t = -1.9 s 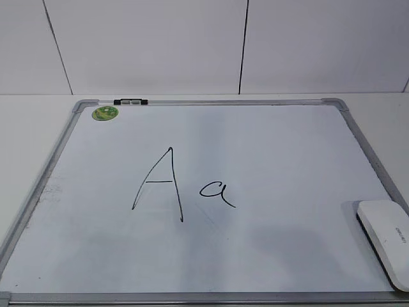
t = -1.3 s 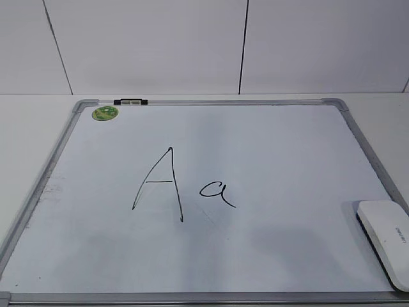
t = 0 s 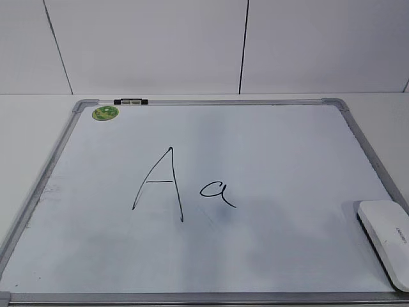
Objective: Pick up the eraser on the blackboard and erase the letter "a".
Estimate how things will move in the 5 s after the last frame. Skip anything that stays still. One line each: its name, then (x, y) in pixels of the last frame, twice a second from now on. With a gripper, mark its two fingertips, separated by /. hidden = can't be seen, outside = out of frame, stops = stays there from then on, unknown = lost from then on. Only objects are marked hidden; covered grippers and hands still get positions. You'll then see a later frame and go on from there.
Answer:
robot's right gripper: outside outside outside outside outside (401, 247)/outside (388, 248)/outside (385, 251)/outside (378, 252)/outside (381, 253)/outside (384, 252)/outside

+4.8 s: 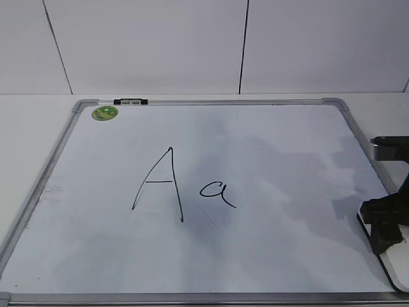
white eraser with black felt: (391, 244) (393, 240) (395, 235) (399, 225) (387, 222) (374, 220) (366, 219) (367, 217) (367, 215) (362, 210) (358, 209)
robot's left gripper: outside outside outside outside outside outside outside outside outside (4, 137)/(19, 133) (29, 161)/(43, 158)
robot's right gripper: (383, 253)/outside (386, 252)/outside (386, 252)/outside (391, 234)/outside (399, 217)/outside (360, 230)/(402, 216) (361, 226)/(402, 211) (362, 227)/(403, 212) (360, 227)/(402, 212) (350, 218)/(391, 204) (345, 217)/(385, 203)

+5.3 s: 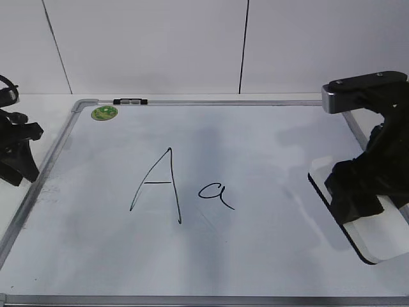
white eraser with black felt: (358, 208) (357, 211) (343, 207) (304, 196) (259, 192) (243, 191) (232, 196) (223, 202) (232, 196) (249, 186) (279, 146)
robot's left gripper: (40, 169)/(53, 166) (47, 176)/(59, 173) (54, 174)/(55, 174) stops
robot's right gripper: (345, 217)/(385, 203) (344, 220)/(384, 205) (336, 219)/(375, 205) (280, 192)/(314, 179) (232, 180)/(261, 167) (229, 192)/(258, 180) (215, 201)/(243, 185) (208, 206)/(236, 189) (216, 200)/(244, 185) (242, 184)/(271, 172) (257, 141)/(289, 132)

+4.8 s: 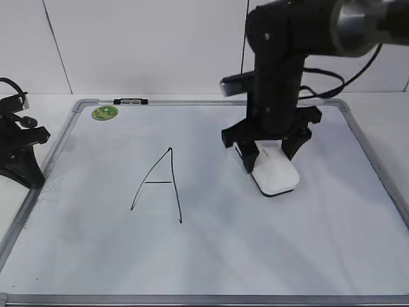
white eraser with black felt: (267, 166) (307, 103) (345, 109) (382, 132) (386, 150) (380, 166) (372, 177) (371, 178) stops
robot's left gripper: (54, 175)/(55, 175) (54, 175)/(55, 175) (55, 175)/(56, 175) (56, 175)/(57, 174) (56, 175)/(57, 174) (56, 174)/(57, 174) (56, 174)/(57, 174) (56, 174)/(57, 174) (56, 174)/(57, 174) (54, 173)/(61, 171) (40, 123)/(58, 118)
robot's right gripper: (252, 169)/(282, 159) (285, 89)/(323, 79) (352, 110)/(396, 100) (377, 129)/outside (367, 162)/(405, 157) (367, 165)/(404, 163) (360, 180)/(395, 179) (360, 180)/(395, 179) (357, 180)/(397, 179) (355, 180)/(398, 178) (350, 159)/(393, 158)

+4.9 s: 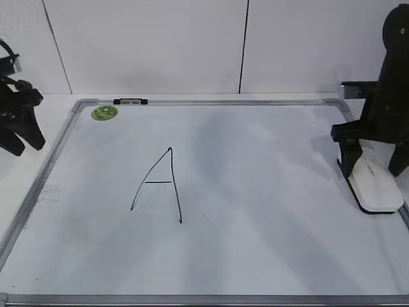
robot's left gripper: (44, 139)/(61, 135) (18, 71)/(37, 66) outside outside stops
robot's right gripper: (353, 173)/(396, 172) (362, 115)/(408, 114) outside outside stops

